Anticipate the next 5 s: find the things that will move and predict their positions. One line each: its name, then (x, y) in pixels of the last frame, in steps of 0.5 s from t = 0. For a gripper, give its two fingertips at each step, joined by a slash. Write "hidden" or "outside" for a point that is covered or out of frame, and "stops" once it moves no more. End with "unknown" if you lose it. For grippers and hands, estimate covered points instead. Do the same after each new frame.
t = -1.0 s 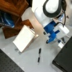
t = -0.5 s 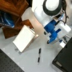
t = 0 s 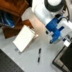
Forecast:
black box lid with white tab: (69, 56) (71, 58) (71, 60) hidden hidden hidden hidden hidden hidden hidden hidden
gripper: (70, 42)/(71, 42) outside outside outside outside outside outside outside outside outside (71, 33)/outside

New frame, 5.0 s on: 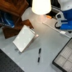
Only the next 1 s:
gripper: (71, 33)/outside (60, 28)/(71, 31) (52, 24)/(63, 28)

